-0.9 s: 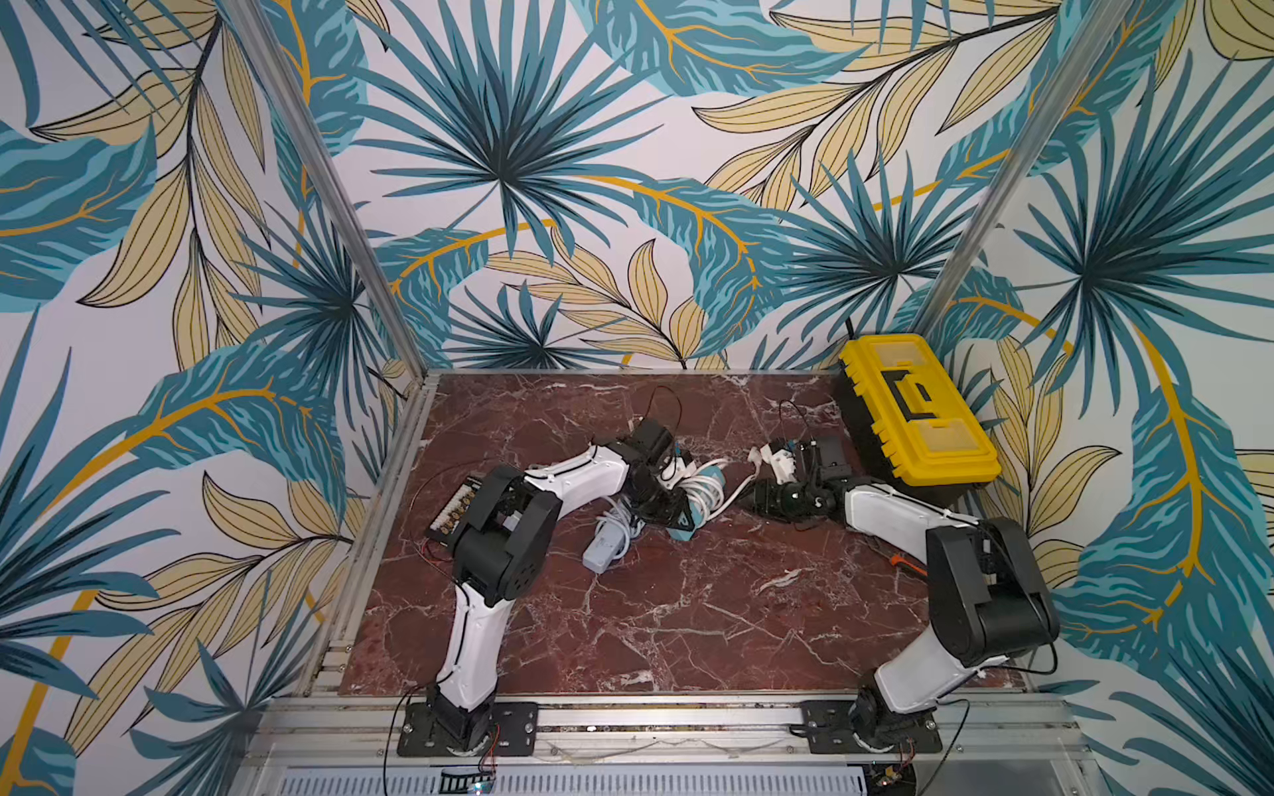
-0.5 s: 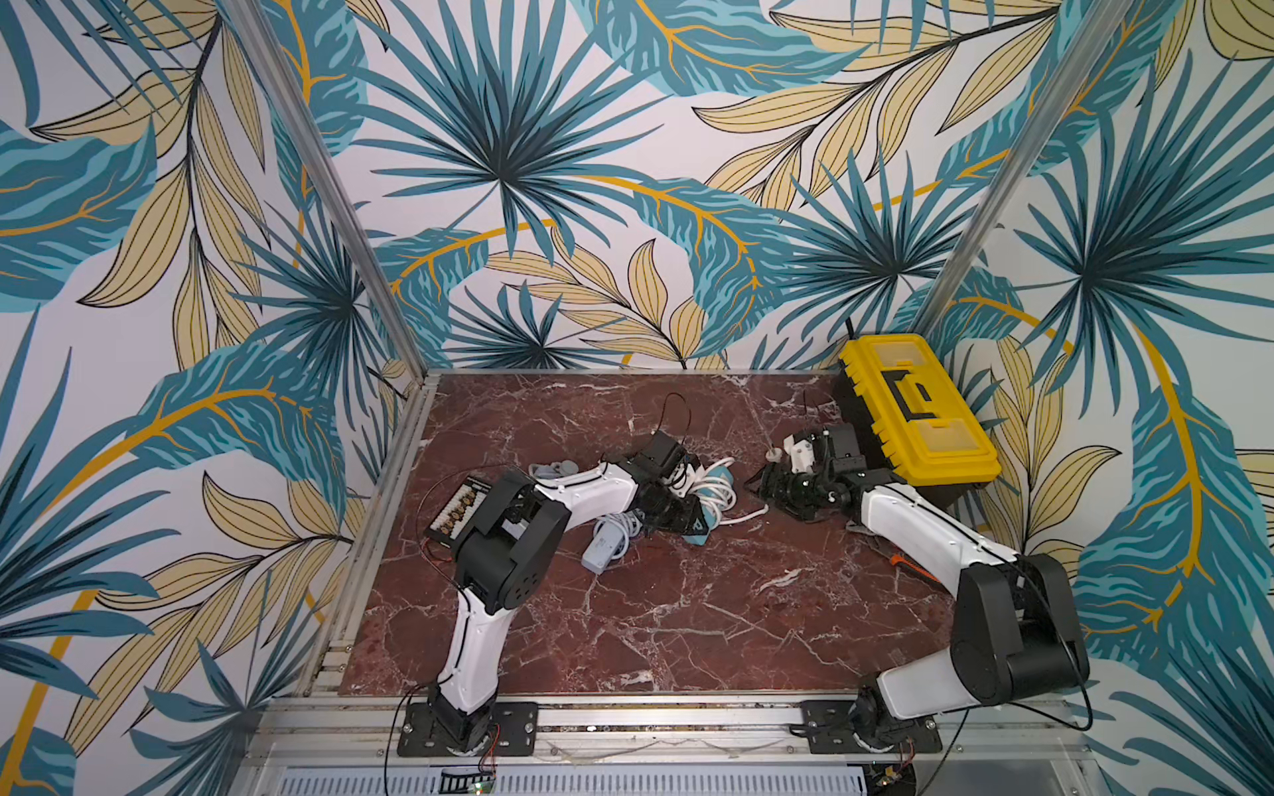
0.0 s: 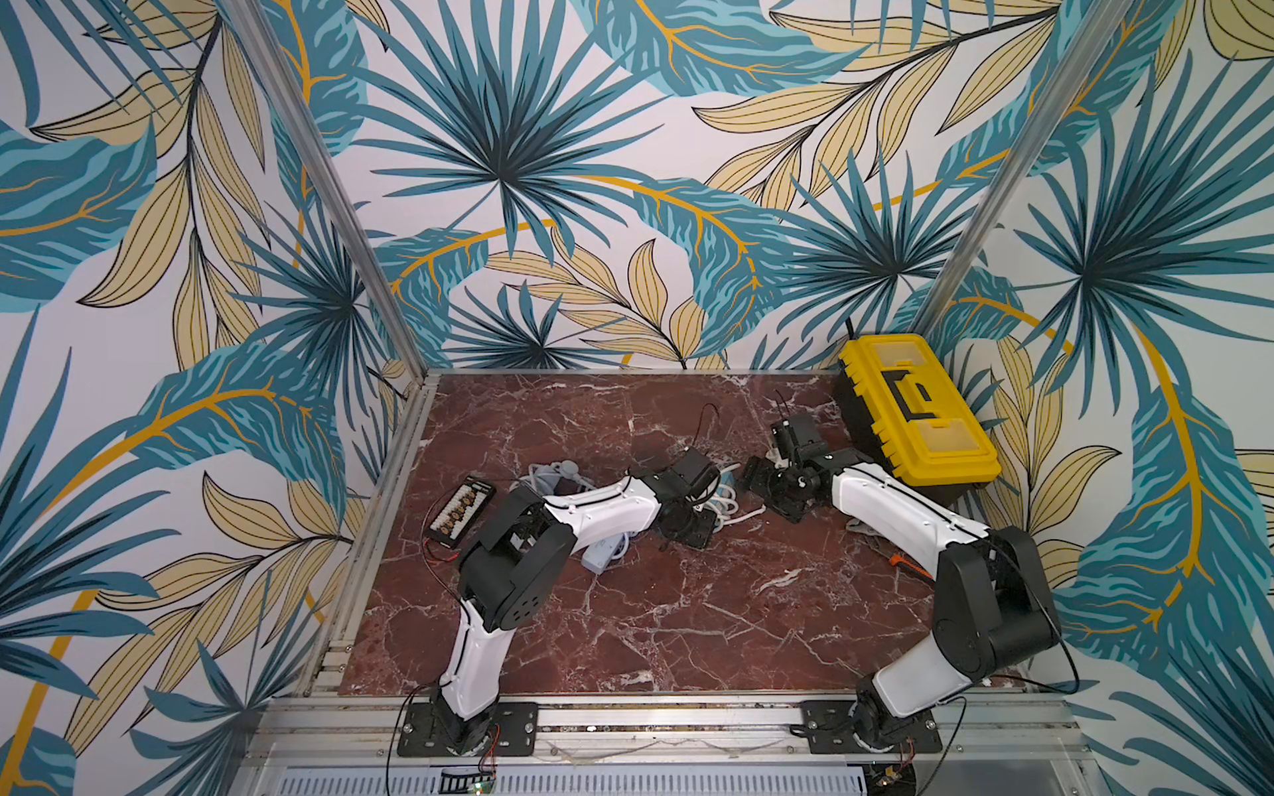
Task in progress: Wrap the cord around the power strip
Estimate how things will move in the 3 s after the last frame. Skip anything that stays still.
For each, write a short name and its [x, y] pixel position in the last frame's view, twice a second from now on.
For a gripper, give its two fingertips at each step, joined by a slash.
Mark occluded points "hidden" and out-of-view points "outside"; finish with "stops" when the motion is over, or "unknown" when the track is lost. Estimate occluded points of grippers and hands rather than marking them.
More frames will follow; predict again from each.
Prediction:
white cord with plug: [723, 497] [718, 499] [709, 498] [700, 497] stops
robot's left gripper: [693, 533]/[706, 538] [681, 539]/[713, 551] [664, 530]/[707, 540] [648, 525]/[692, 535] [608, 478]/[655, 496] [460, 484]/[515, 479] [466, 486]/[515, 482]
robot's right gripper: [737, 485]/[770, 506] [730, 486]/[762, 509] [731, 480]/[763, 502] [731, 473]/[765, 494] [750, 465]/[790, 478] [814, 483]/[867, 489] [805, 480]/[855, 484]

